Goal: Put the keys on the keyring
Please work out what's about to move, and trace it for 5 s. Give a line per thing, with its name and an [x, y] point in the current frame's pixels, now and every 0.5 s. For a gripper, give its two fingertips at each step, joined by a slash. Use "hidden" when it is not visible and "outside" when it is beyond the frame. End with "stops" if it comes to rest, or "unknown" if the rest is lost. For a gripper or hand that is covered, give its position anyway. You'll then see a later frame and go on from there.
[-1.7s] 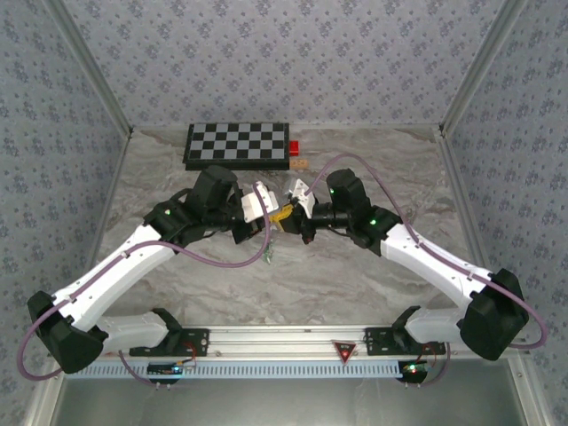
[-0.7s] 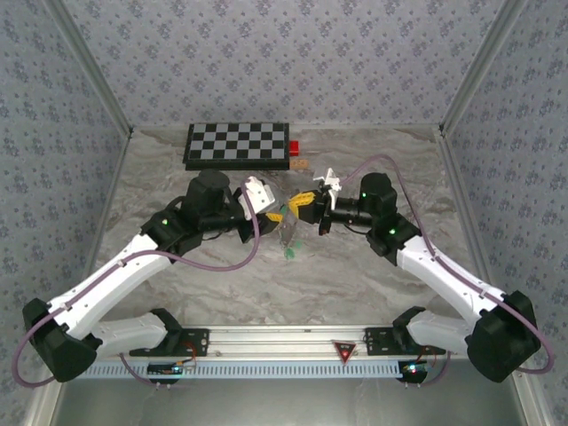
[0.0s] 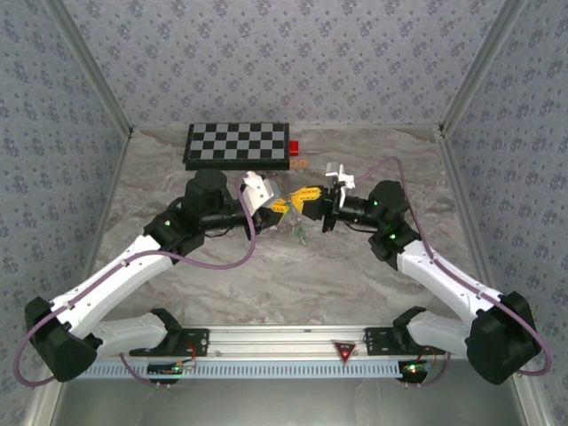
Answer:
keyring with green-tagged keys: [296, 223] [293, 220] [290, 221] [293, 224] [290, 225] [288, 230] [287, 234] [285, 238] [284, 242] [283, 238] [283, 233]
robot's left gripper: [286, 206]/[287, 208] [283, 200]/[286, 206] [278, 187]/[283, 196] [283, 188]/[287, 196] [286, 191]/[290, 198] [287, 199]/[288, 199] [281, 206]/[282, 207] [278, 217]/[278, 217] [280, 219]/[280, 219] [279, 218]/[279, 219] [275, 203]/[280, 213]
robot's right gripper: [293, 197]/[293, 197] [297, 194]/[297, 194] [297, 195]/[297, 195] [293, 198]/[293, 198] [293, 198]/[293, 198] [293, 200]/[294, 197] [292, 209]/[295, 204] [288, 217]/[291, 211] [284, 220]/[286, 215] [284, 219]/[284, 219] [294, 206]/[294, 206]

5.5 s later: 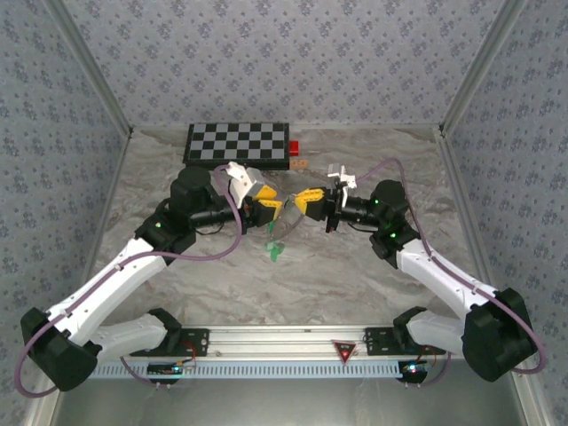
keyring with green-tagged keys: [282, 227] [285, 231] [287, 231] [290, 228] [289, 232] [281, 240] [278, 239] [287, 228] [294, 220] [289, 228] [283, 228]
robot's left gripper: [275, 194]/[281, 203] [284, 198]/[288, 207] [288, 203]/[288, 204] [286, 204]/[286, 205] [278, 208]/[279, 208] [275, 214]/[275, 215] [275, 215]/[276, 215] [273, 206]/[277, 214] [274, 201]/[280, 212] [280, 201]/[286, 211] [282, 203]/[283, 205]
robot's right gripper: [296, 199]/[296, 199] [294, 204]/[294, 204] [293, 204]/[293, 204] [294, 207]/[295, 200] [290, 212]/[293, 205] [283, 215]/[286, 208] [280, 215]/[280, 214] [285, 210]/[286, 210] [291, 198]/[291, 198] stops

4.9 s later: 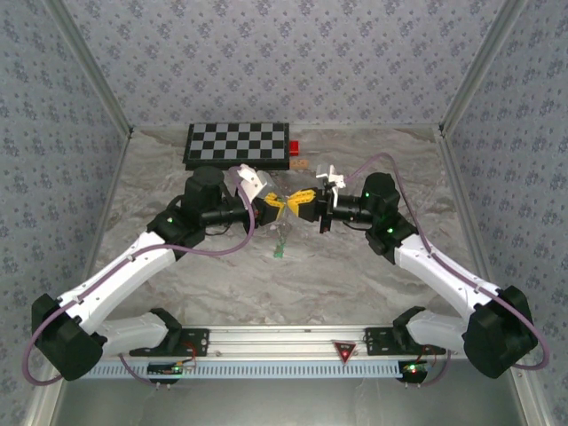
keyring with green-tagged keys: [282, 229] [287, 226] [291, 224] [290, 224] [289, 225] [290, 226] [291, 227] stops
robot's left gripper: [282, 202]/[284, 205] [287, 211]/[288, 213] [283, 210]/[288, 218] [273, 193]/[278, 201] [282, 195]/[286, 200] [285, 196]/[287, 200] [287, 199]/[287, 199] [287, 199]/[287, 199] [287, 197]/[288, 199] [287, 198]/[287, 198] [283, 197]/[283, 197]
robot's right gripper: [289, 202]/[289, 202] [291, 201]/[291, 201] [292, 198]/[292, 198] [293, 198]/[293, 198] [293, 198]/[293, 198] [292, 199]/[292, 199] [292, 200]/[292, 200] [292, 200]/[292, 200] [292, 200]/[292, 200] [292, 201]/[292, 199] [297, 206]/[301, 197]

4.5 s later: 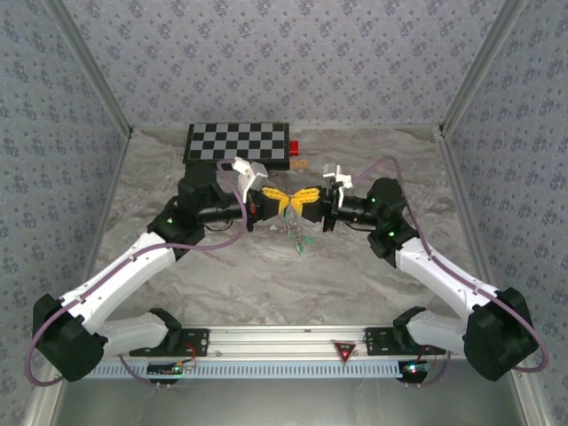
keyring with green-tagged keys: [295, 226] [292, 230] [290, 234] [288, 237] [286, 238] [284, 239] [287, 240] [287, 239] [279, 237] [286, 221] [285, 220]
robot's left gripper: [287, 198]/[287, 199] [283, 196]/[283, 197] [277, 209]/[278, 209] [277, 214]/[277, 214] [277, 214]/[277, 214] [277, 214]/[277, 215] [277, 214]/[277, 215] [278, 214]/[278, 215] [278, 214]/[278, 215] [269, 198]/[275, 209] [272, 196]/[278, 206]
robot's right gripper: [292, 201]/[293, 199] [297, 206]/[301, 197] [293, 209]/[297, 200] [286, 213]/[289, 205] [282, 218]/[283, 210] [280, 218]/[280, 217] [280, 219]/[281, 216] [281, 218]/[282, 213] [282, 216]/[282, 216] [291, 204]/[291, 204] [290, 194]/[290, 194]

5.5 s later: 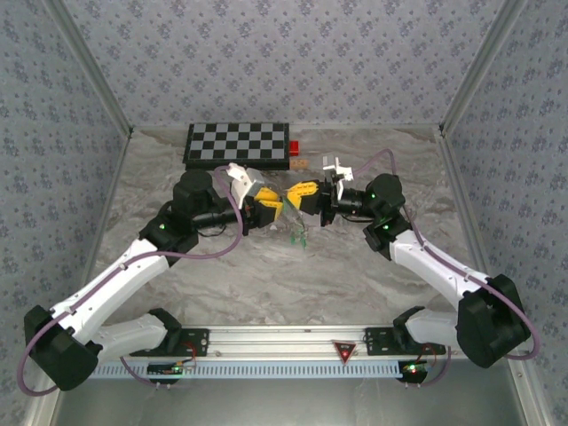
robot's left gripper: [277, 197]/[282, 205] [282, 202]/[282, 202] [287, 207]/[287, 208] [280, 204]/[287, 215] [283, 204]/[292, 218] [284, 197]/[294, 209] [286, 196]/[294, 207] [280, 191]/[289, 201] [280, 191]/[289, 201] [283, 192]/[289, 199] [286, 195]/[287, 196]

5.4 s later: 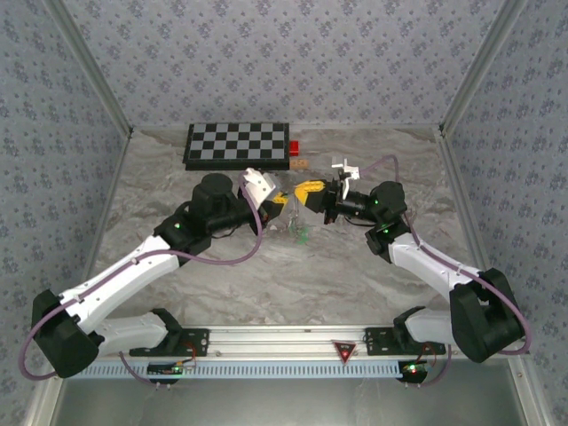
keyring with green-tagged keys: [296, 217] [290, 225] [290, 226] [293, 223] [315, 207] [340, 196] [337, 199] [334, 202] [331, 207] [329, 216] [327, 224]
robot's left gripper: [285, 198]/[285, 199] [284, 195]/[284, 196] [282, 199]/[282, 200] [285, 201]/[285, 201] [312, 180]/[312, 181] [342, 157]/[342, 158] [340, 166]/[341, 166] [330, 179]/[330, 179] [321, 192]/[321, 193] [312, 208]/[312, 208] [306, 230]/[307, 230]
robot's right gripper: [297, 189]/[297, 189] [293, 197]/[293, 197] [294, 202]/[296, 195] [310, 214]/[326, 193] [339, 214]/[365, 202] [357, 210]/[385, 204] stops

